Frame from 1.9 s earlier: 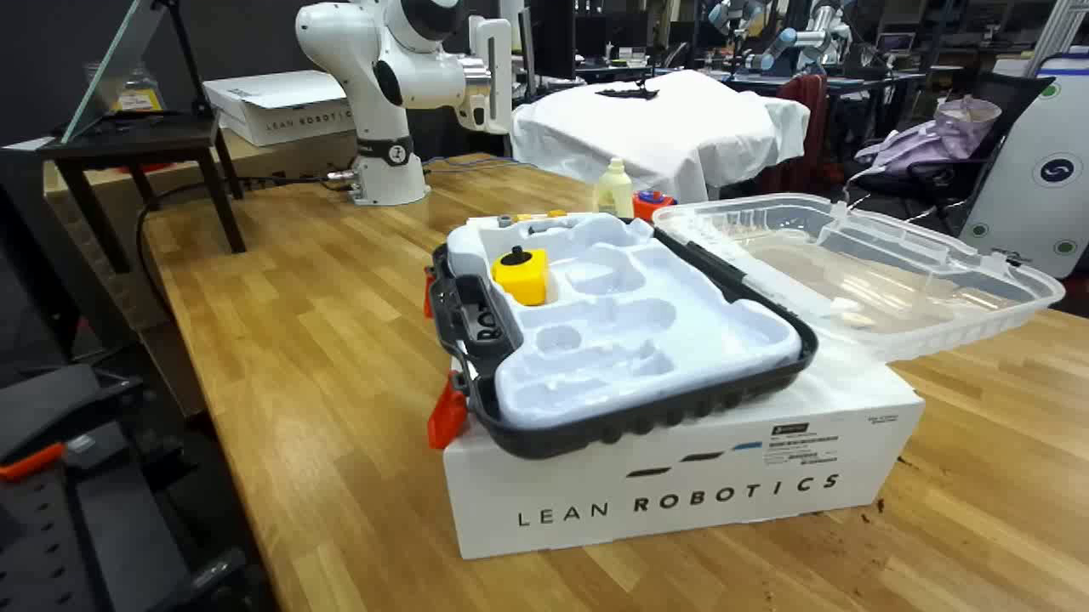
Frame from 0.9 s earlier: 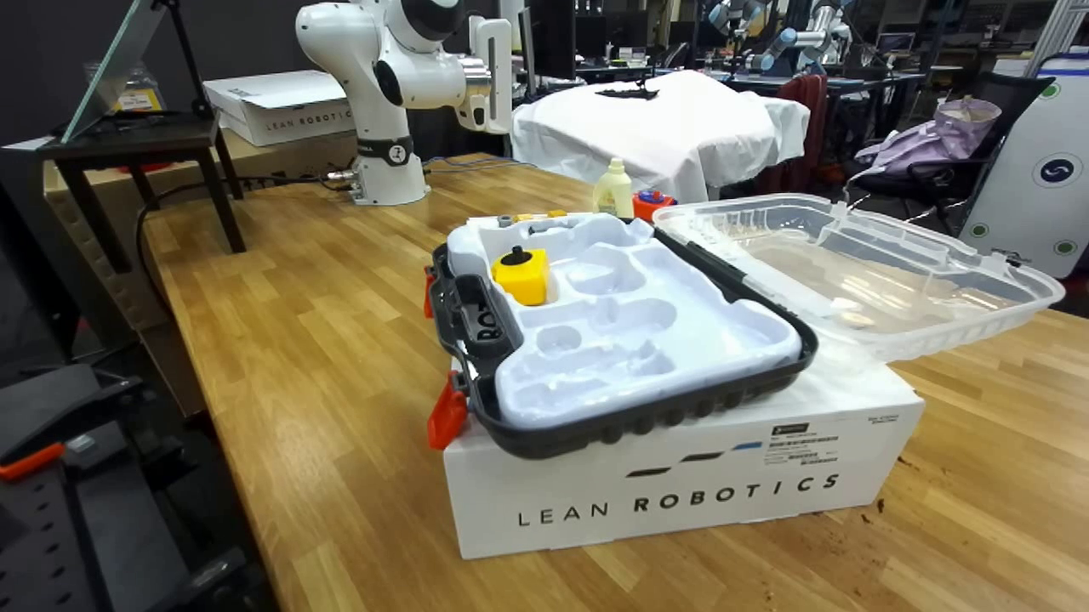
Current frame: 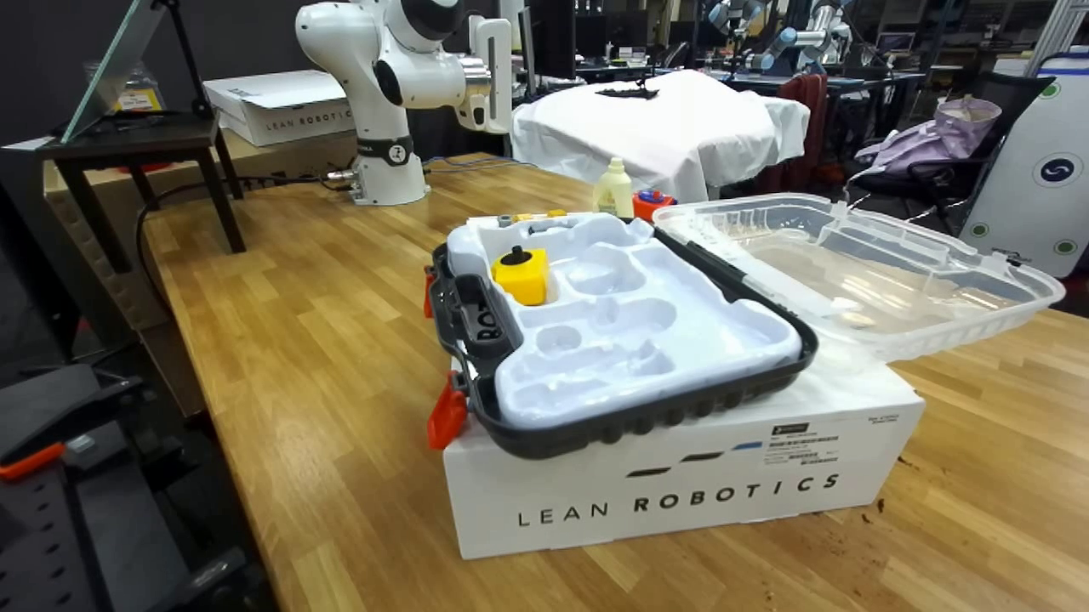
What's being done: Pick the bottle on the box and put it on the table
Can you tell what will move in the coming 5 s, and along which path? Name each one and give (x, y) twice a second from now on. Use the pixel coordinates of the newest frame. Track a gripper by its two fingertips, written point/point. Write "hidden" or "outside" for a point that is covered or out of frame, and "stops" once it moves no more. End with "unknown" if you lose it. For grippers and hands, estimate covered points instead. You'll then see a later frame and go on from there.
gripper: outside outside outside outside (590, 18)/(531, 27) (608, 66)/(546, 72) (608, 67)/(545, 72) (630, 98)/(555, 102) (634, 101)/(556, 105) (626, 104)/(548, 108) (619, 117)/(544, 119)

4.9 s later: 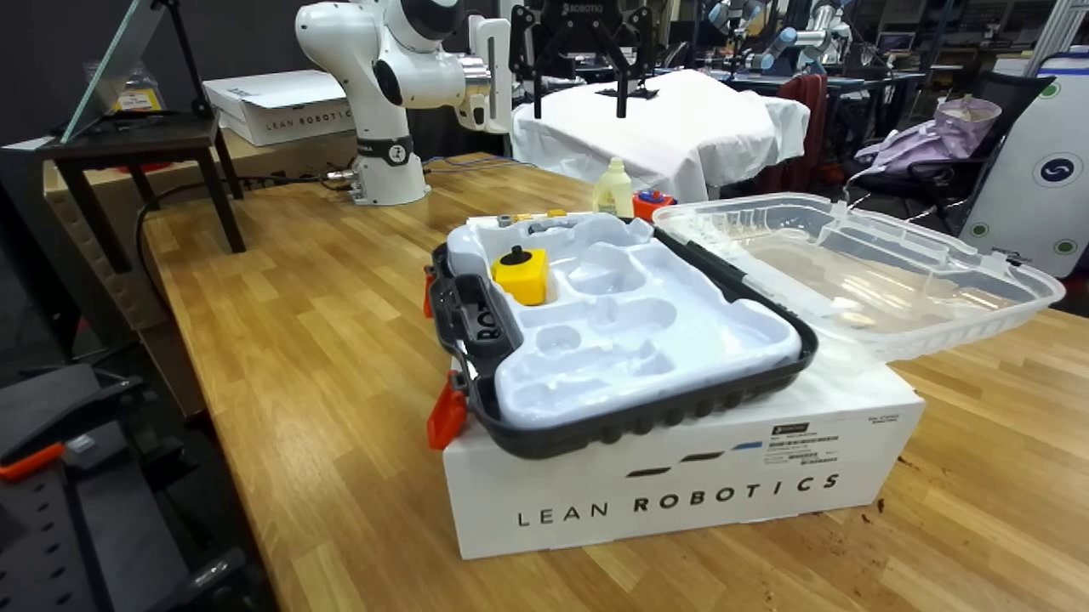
pale yellow plastic bottle: (613, 204) (613, 204) (613, 204) (613, 204) (613, 204) (613, 204) (608, 205) (614, 193) (623, 168) (609, 131) (549, 101)
gripper: (619, 118)/(544, 120) (619, 117)/(544, 119) (641, 117)/(571, 127) (654, 154)/(594, 165) (642, 167)/(583, 175) (632, 186)/(573, 191) (616, 195)/(587, 197) (617, 192)/(596, 194) (643, 146)/(621, 149) (622, 129)/(600, 132) (554, 78)/(531, 81)

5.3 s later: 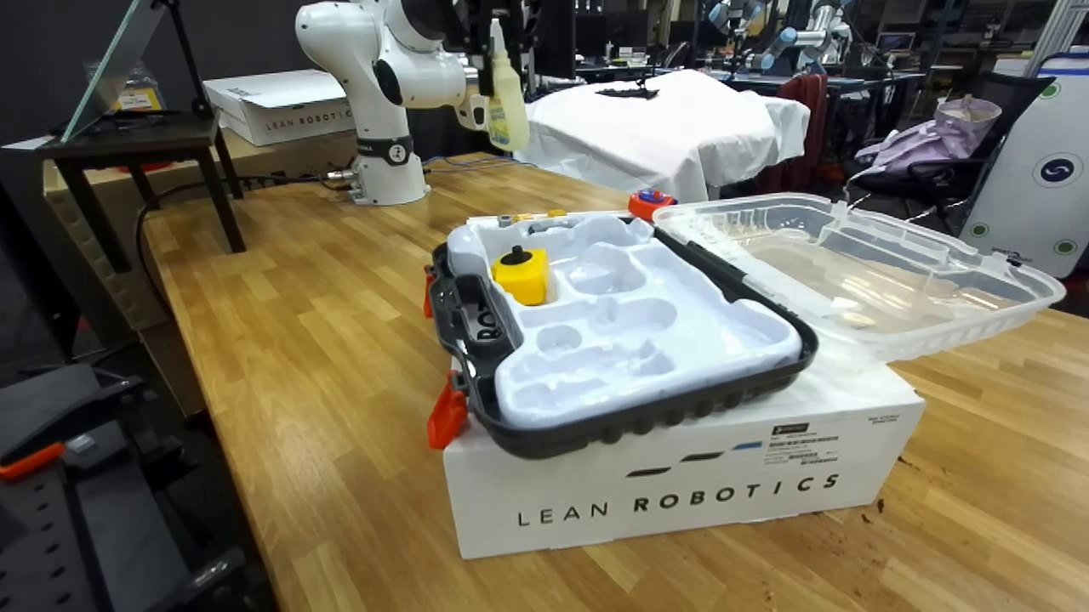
pale yellow plastic bottle: (505, 105) (467, 155) (439, 141) (440, 142) (412, 173) (388, 211) (364, 248) (378, 269) (390, 261) stops
gripper: (514, 95)/(490, 97) (475, 148)/(451, 150) (448, 129)/(424, 132) (452, 128)/(427, 130) (422, 166)/(396, 167) (376, 216)/(350, 215) (374, 242)/(350, 241) (388, 260)/(367, 259) (400, 245)/(378, 245) (416, 240)/(363, 240) (431, 193)/(368, 196)

